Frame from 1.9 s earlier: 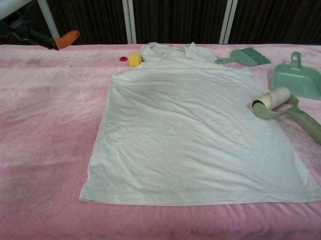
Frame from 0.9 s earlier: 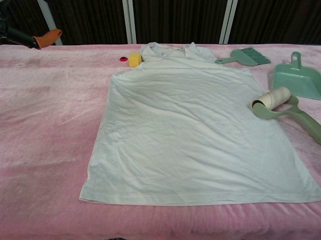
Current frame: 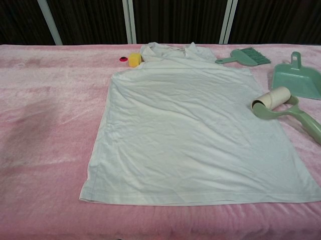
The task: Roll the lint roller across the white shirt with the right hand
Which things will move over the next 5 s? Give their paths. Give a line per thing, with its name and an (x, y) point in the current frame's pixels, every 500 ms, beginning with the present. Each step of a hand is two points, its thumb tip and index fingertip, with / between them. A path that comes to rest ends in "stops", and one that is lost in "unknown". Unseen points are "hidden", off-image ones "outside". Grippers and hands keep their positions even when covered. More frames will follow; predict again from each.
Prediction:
green-handled lint roller: (285, 109) (285, 109) (285, 109) (285, 109) (285, 109) (285, 109) (285, 110) (288, 107) (291, 98) (285, 84) (247, 103)
right robot hand: outside outside (311, 127)/(319, 109) (304, 124)/(311, 111) (302, 124)/(309, 114) (300, 122)/(306, 112) (299, 122)/(306, 113) (300, 119)/(308, 111) (302, 108)/(310, 100) (302, 91)/(307, 83) (261, 106)/(259, 96)

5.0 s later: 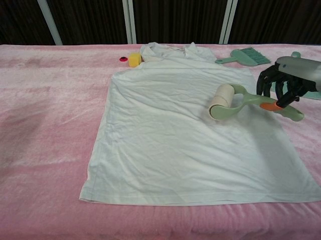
green-handled lint roller: (247, 103) (228, 107) (213, 106) (194, 107) (178, 108) (177, 109) (195, 107) (228, 107) (249, 107) (249, 106) (227, 107)
right robot hand: (261, 106)/(259, 96) (242, 109)/(238, 99) (225, 106)/(221, 96) (206, 106)/(202, 97) (189, 107)/(186, 98) (189, 106)/(185, 97) (208, 105)/(204, 96) (241, 105)/(235, 96) (263, 107)/(257, 97) (261, 106)/(256, 96) (239, 106)/(233, 96)

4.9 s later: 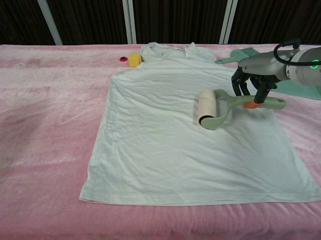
green-handled lint roller: (232, 106) (205, 108) (195, 108) (217, 108) (251, 107) (265, 99) (289, 91) (313, 90) (320, 98) (320, 104) (320, 109)
right robot hand: (244, 106)/(239, 96) (216, 107)/(211, 98) (208, 107)/(203, 98) (229, 106)/(224, 97) (264, 105)/(258, 96) (278, 96)/(272, 87) (302, 88)/(299, 79) (320, 83)/(320, 74) outside outside outside

